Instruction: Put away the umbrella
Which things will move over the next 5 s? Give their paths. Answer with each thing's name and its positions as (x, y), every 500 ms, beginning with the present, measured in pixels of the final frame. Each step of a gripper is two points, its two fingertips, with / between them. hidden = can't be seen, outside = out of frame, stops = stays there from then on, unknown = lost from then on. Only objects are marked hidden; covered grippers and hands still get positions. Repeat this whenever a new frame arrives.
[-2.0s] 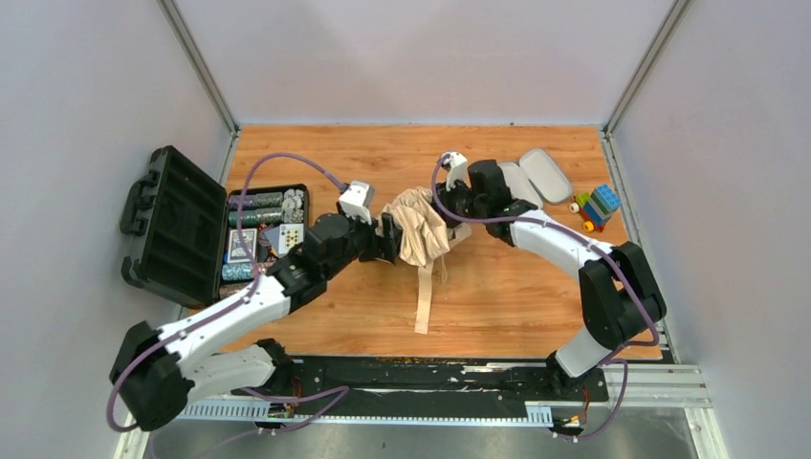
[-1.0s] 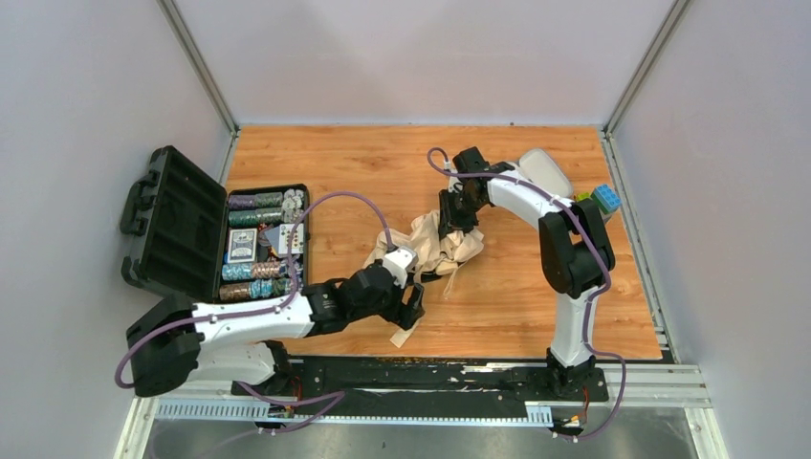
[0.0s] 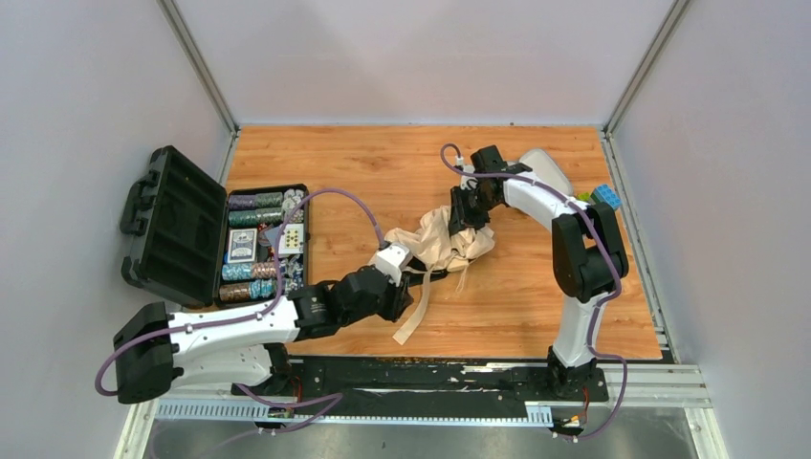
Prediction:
robot's left gripper: (406, 294)/(414, 299) (406, 306)/(427, 323) (415, 306)/(415, 307) (406, 278)/(406, 278) (414, 280)/(414, 280) (417, 285)/(417, 285) (413, 278)/(413, 278) (402, 280)/(411, 286) (395, 273)/(405, 281) (395, 271)/(395, 271) (363, 258)/(363, 258)
robot's right gripper: (449, 233)/(455, 233) (448, 230)/(454, 230) (449, 231)/(456, 231) (454, 212)/(482, 211) (435, 281)/(441, 242) (419, 288)/(415, 252) (413, 284)/(410, 263) (409, 264)/(409, 263) (410, 257)/(410, 256) (411, 261)/(415, 246) (428, 257)/(458, 239)

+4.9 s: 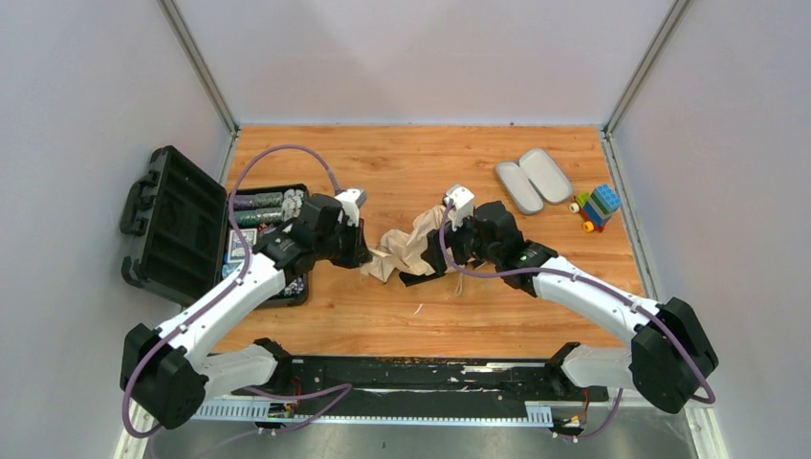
beige folding umbrella: (431, 245) (435, 243) (434, 244) (431, 251) (422, 265) (425, 263) (427, 262) (423, 269) (417, 281) stops
robot's left gripper: (372, 257)/(372, 257) (363, 235)/(363, 235) (351, 244)/(351, 244) (335, 257)/(335, 257) (362, 323)/(362, 323) (353, 314)/(353, 314) (341, 307)/(341, 307) (341, 304)/(341, 304) (357, 313)/(357, 313) (360, 329)/(360, 329) (357, 329)/(357, 329)
robot's right gripper: (422, 255)/(448, 235) (437, 258)/(469, 245) (432, 261)/(465, 250) (448, 259)/(455, 254) (436, 270)/(450, 260) (433, 260)/(461, 240) (423, 282)/(448, 257) (421, 274)/(426, 269) (422, 291)/(426, 290) (434, 265)/(455, 265) (423, 271)/(448, 248)

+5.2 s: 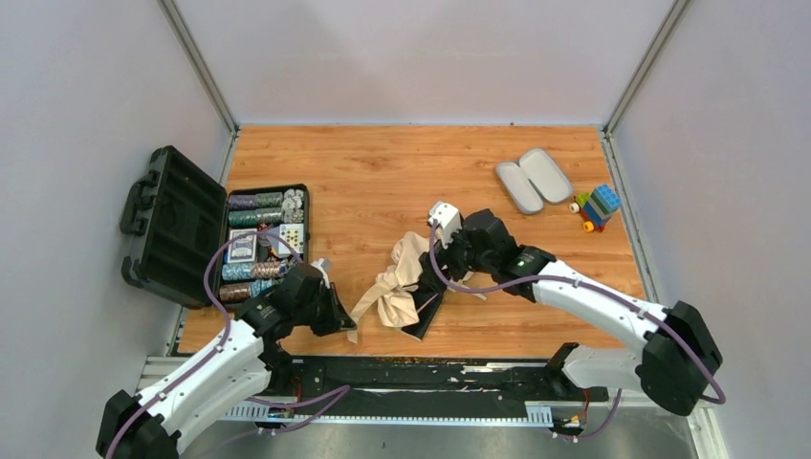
beige folding umbrella: (419, 282) (407, 284) (399, 287) (409, 286) (411, 287) (410, 288) (406, 285) (398, 280) (396, 282) (396, 287) (395, 289)
robot's left gripper: (355, 325)/(355, 325) (347, 329)/(347, 329) (363, 314)/(363, 314) (362, 343)/(362, 343) (363, 337)/(363, 337) (363, 335)/(363, 335) (362, 334)/(362, 334) (360, 320)/(360, 320) (353, 336)/(353, 336) (356, 330)/(356, 330) (356, 330)/(356, 330)
robot's right gripper: (421, 277)/(443, 249) (417, 294)/(434, 271) (407, 296)/(412, 291) (412, 289)/(424, 288) (438, 278)/(464, 271) (422, 307)/(434, 268) (409, 302)/(417, 273) (404, 292)/(407, 287) (404, 291)/(413, 289) (420, 287)/(444, 278) (415, 303)/(431, 267)

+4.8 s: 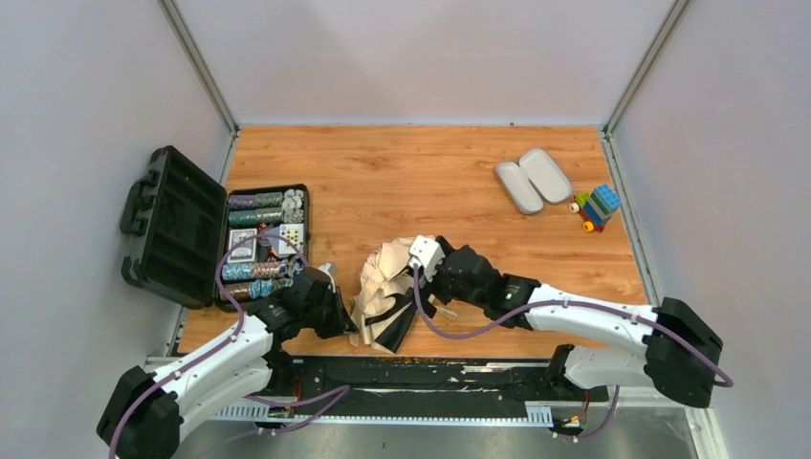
beige folding umbrella: (397, 290) (392, 287) (393, 287) (401, 278) (404, 275) (407, 278) (408, 279) (404, 280) (397, 282) (399, 291) (400, 300)
robot's right gripper: (411, 296)/(431, 261) (401, 299)/(413, 272) (407, 289)/(412, 282) (408, 283)/(413, 283) (420, 280)/(425, 279) (434, 275)/(458, 270) (424, 275)/(449, 248) (412, 288)/(433, 260) (404, 291)/(409, 284) (405, 305)/(409, 304) (420, 296)/(440, 289)

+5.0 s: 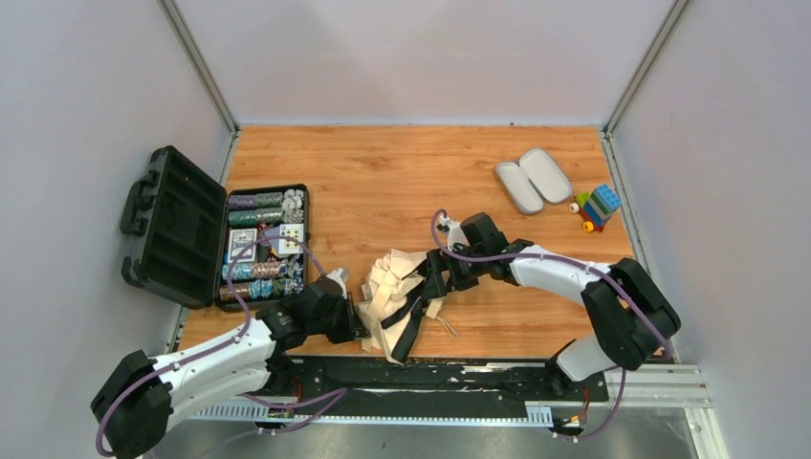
beige folding umbrella: (400, 301) (400, 302) (396, 299) (392, 295) (394, 294) (400, 293) (399, 296) (395, 293) (393, 285) (398, 288) (399, 292)
robot's left gripper: (369, 334)/(369, 334) (368, 334)/(368, 334) (368, 332)/(368, 332) (358, 332)/(358, 332) (363, 327)/(363, 327) (369, 330)/(369, 330) (369, 329)/(369, 329) (367, 329)/(367, 329) (364, 330)/(364, 330) (352, 323)/(352, 323) (355, 336)/(355, 336)
robot's right gripper: (422, 295)/(443, 289) (406, 300)/(425, 272) (405, 315)/(420, 284) (401, 296)/(406, 288) (411, 296)/(416, 294) (412, 293)/(424, 291) (419, 288)/(439, 273) (407, 320)/(420, 285) (393, 295)/(399, 286) (419, 298)/(419, 297) (411, 304)/(429, 275)

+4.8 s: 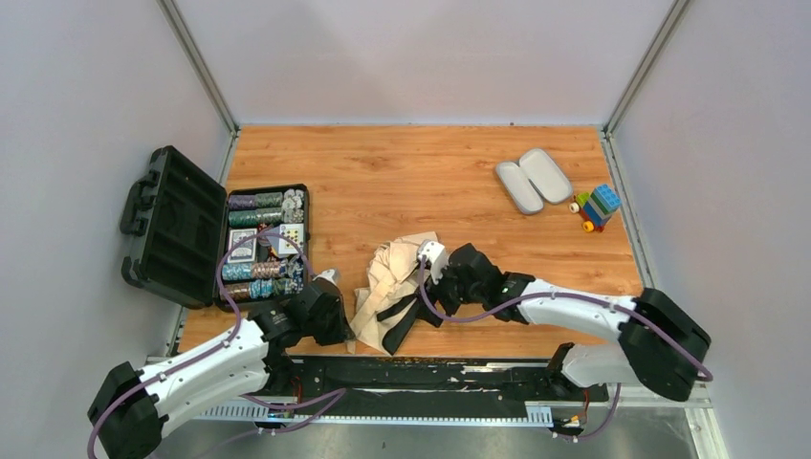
robot's left gripper: (354, 336)/(354, 336) (356, 337)/(356, 337) (354, 337)/(354, 337) (362, 340)/(362, 340) (367, 335)/(367, 335) (367, 333)/(367, 333) (367, 333)/(367, 333) (364, 333)/(364, 333) (357, 335)/(357, 335) (360, 330)/(360, 330) (375, 341)/(375, 341)
robot's right gripper: (416, 315)/(430, 293) (412, 304)/(428, 271) (403, 287)/(405, 285) (411, 313)/(414, 314) (413, 305)/(429, 307) (426, 291)/(445, 284) (397, 313)/(413, 282) (398, 317)/(414, 287) (393, 298)/(400, 289) (406, 297)/(411, 291) (405, 297)/(410, 294)

